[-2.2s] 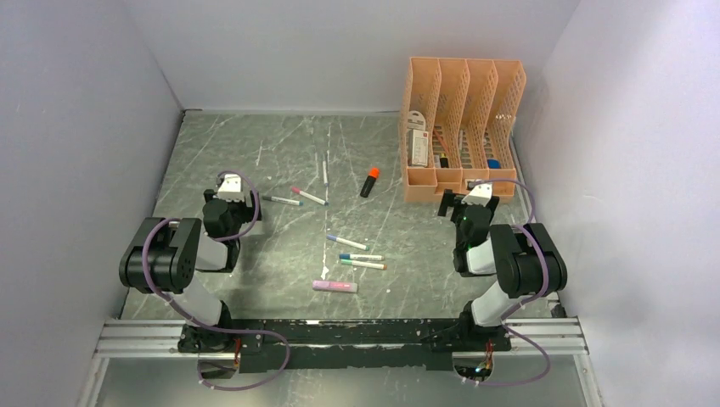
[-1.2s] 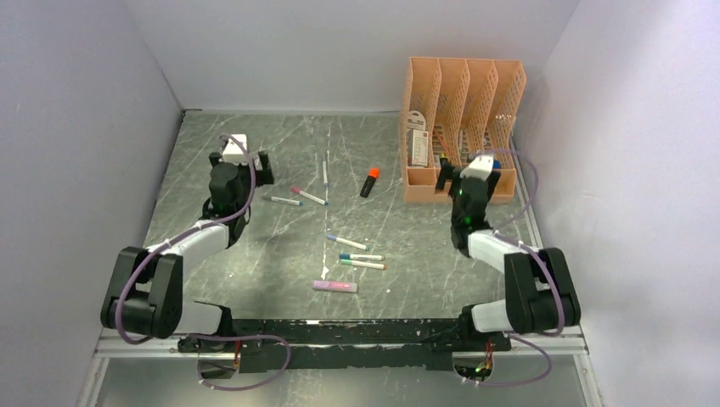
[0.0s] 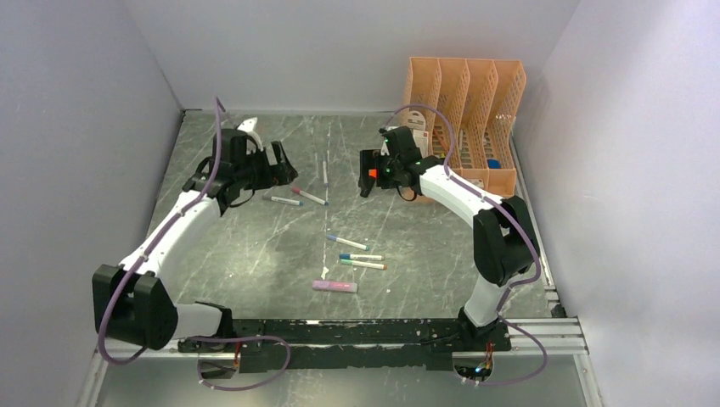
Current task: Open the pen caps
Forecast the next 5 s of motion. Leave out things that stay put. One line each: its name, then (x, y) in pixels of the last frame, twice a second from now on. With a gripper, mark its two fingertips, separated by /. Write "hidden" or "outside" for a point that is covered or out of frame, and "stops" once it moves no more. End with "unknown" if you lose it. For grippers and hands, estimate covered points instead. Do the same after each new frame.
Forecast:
black highlighter with orange tip: (369, 184) (369, 184) (369, 184) (369, 184) hidden hidden (369, 184) (371, 195) (370, 209) (362, 218) (355, 222)
orange highlighter cap: (374, 172) hidden hidden (370, 172) hidden hidden hidden hidden (363, 196) (355, 202) (347, 206)
robot's left gripper: (268, 178)/(295, 173) (278, 170)/(304, 164) (281, 171)/(307, 166) (285, 176)/(309, 171) (285, 178)/(308, 174) (284, 176)/(307, 171) (284, 181)/(308, 177) (286, 187)/(309, 183) (307, 204)/(324, 197) (328, 211)/(341, 199) (337, 213)/(348, 204)
robot's right gripper: (359, 184)/(389, 182) (362, 194)/(391, 192) (355, 188)/(385, 188) (358, 184)/(385, 190) (348, 195)/(377, 198) (348, 197)/(372, 194) (362, 185)/(386, 185) (367, 187)/(373, 187) (370, 215)/(377, 214) (361, 220)/(368, 219) (349, 230)/(355, 228)

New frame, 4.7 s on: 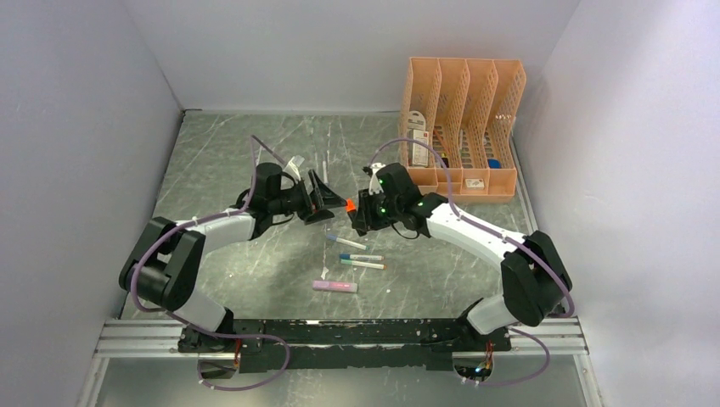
black highlighter with orange tip: (358, 221) (353, 223) (352, 228) (356, 230) (359, 228) (357, 225) (353, 225) (349, 231) (360, 235) (400, 232) (409, 235)
orange highlighter cap: (350, 206) (345, 207) hidden (358, 207) (358, 207) (356, 204) (353, 204) (338, 166) (321, 119) (341, 161) (351, 166)
robot's left gripper: (333, 214)/(346, 203) (341, 212)/(348, 206) (347, 211)/(349, 209) (357, 211)/(358, 210) (359, 212)/(359, 211) (359, 209)/(358, 209) (355, 205)/(356, 205) (322, 134)/(323, 134) (322, 120)/(325, 120) (345, 164)/(349, 163) (355, 170)/(358, 169)
robot's right gripper: (355, 225)/(361, 223) (348, 230)/(355, 228) (349, 228)/(356, 226) (369, 209)/(384, 209) (361, 223)/(365, 225) (347, 221)/(349, 221) (347, 223)/(348, 222) (342, 274)/(344, 274) (351, 215)/(356, 214) (403, 225)/(408, 224) (405, 227)/(410, 227)

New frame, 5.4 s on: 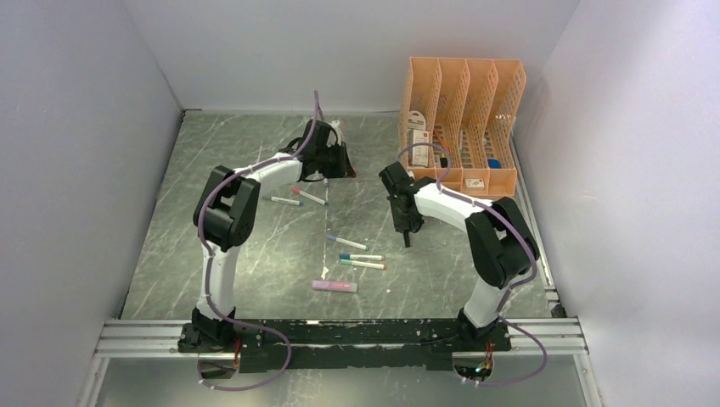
white pen with teal end: (348, 242) (348, 242) (348, 242) (348, 242) (348, 242) (348, 242) (352, 234) (363, 212) (351, 207) stops
light blue pen cap: (332, 237) (332, 237) (332, 237) (332, 237) (332, 237) (332, 237) (339, 224) (356, 197) (344, 191) stops
robot's left gripper: (352, 175)/(355, 175) (344, 178)/(350, 178) (338, 178)/(353, 178) (320, 154)/(345, 154) (274, 187)/(301, 182) (273, 188)/(299, 183) (276, 187)/(301, 182) (297, 178)/(316, 170) (331, 183)/(345, 175) (340, 184)/(350, 178) (348, 184)/(350, 183)
robot's right gripper: (403, 230)/(409, 229) (405, 235)/(413, 234) (401, 231)/(417, 229) (366, 230)/(383, 222) (346, 238)/(360, 227) (346, 244)/(358, 235) (349, 239)/(354, 236) (363, 209)/(366, 207) (350, 210)/(353, 210) (348, 204)/(351, 203) (347, 204)/(351, 203)

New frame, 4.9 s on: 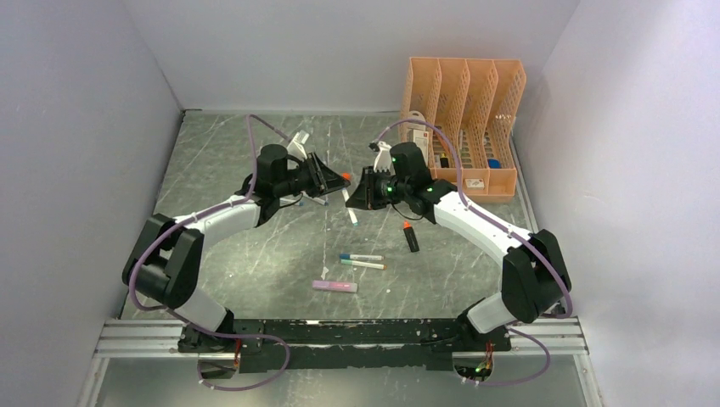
white pen with teal end: (349, 205) (352, 207) (362, 239) (397, 233) (418, 231) stops
light blue pen cap: (343, 188) (349, 189) (361, 149) (363, 163) (361, 174) (358, 179) (365, 181) (373, 182) stops
robot's left gripper: (347, 184)/(350, 182) (352, 186)/(352, 186) (361, 147)/(361, 146) (357, 145)/(357, 144) (358, 174)/(359, 174) (359, 179)/(359, 179) (355, 179)/(362, 178) (350, 177)/(364, 175) (317, 184)/(342, 183) (293, 211)/(318, 208) (293, 213)/(318, 211)
robot's right gripper: (348, 203)/(351, 203) (346, 204)/(353, 204) (358, 236)/(360, 236) (395, 225)/(398, 225) (423, 227)/(426, 227) (419, 232)/(426, 231) (418, 234)/(426, 233) (414, 228)/(422, 227) (370, 242)/(379, 237) (361, 251)/(371, 245) (360, 256)/(371, 248)

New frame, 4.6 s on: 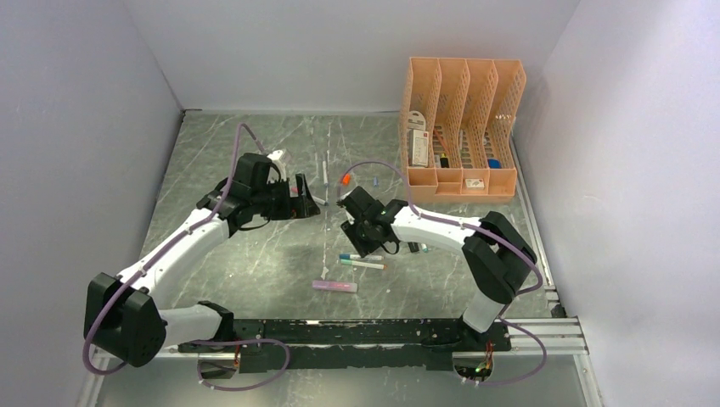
white pen with blue tip: (361, 256) (361, 256) (362, 253) (372, 220) (364, 213) (360, 214) (361, 218) (364, 216) (375, 242) (389, 239) (403, 235)
dark blue pen cap: (344, 256) (344, 256) hidden (369, 196) (359, 196) (353, 197) (355, 199) (362, 196) (332, 129) (329, 150) (329, 177)
robot's left gripper: (292, 212)/(318, 210) (293, 213)/(319, 211) (294, 215)/(319, 212) (311, 204)/(332, 199) (344, 200)/(358, 191) (352, 198)/(359, 194) (361, 195)/(362, 194) (364, 190)/(365, 190) (333, 121)/(334, 120) (334, 172)/(336, 171) (332, 176)/(334, 175)
robot's right gripper: (360, 252)/(370, 245) (361, 258)/(372, 249) (363, 255)/(368, 251) (374, 227)/(377, 225) (362, 215)/(365, 214) (359, 214)/(362, 214) (356, 217)/(365, 216) (358, 217)/(360, 217) (370, 246)/(373, 246) (399, 232)/(402, 232) (405, 233)/(410, 232)

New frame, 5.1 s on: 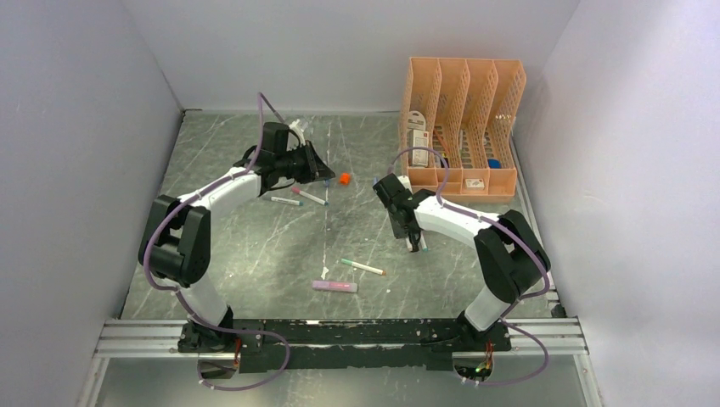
dark blue pen cap: (328, 181) (343, 178) (355, 176) (356, 180) stops
white pen with green cap and orange end: (363, 266) (363, 266) (363, 266) (363, 266) (363, 266) (363, 266) (366, 264) (362, 244) (356, 227) stops
robot's left gripper: (332, 176)/(334, 175) (339, 174)/(340, 174) (355, 175)/(358, 175) (351, 179)/(362, 177) (337, 152)/(360, 149) (301, 193)/(324, 190) (301, 193)/(323, 189) (320, 203)/(336, 197) (346, 209)/(360, 204) (354, 207)/(358, 206) (357, 208)/(359, 207)
robot's right gripper: (405, 233)/(410, 232) (404, 233)/(411, 231) (401, 223)/(412, 221) (399, 232)/(411, 230) (374, 248)/(388, 243) (358, 266)/(371, 257) (362, 260)/(364, 259) (368, 216)/(370, 216) (353, 220)/(354, 220) stops

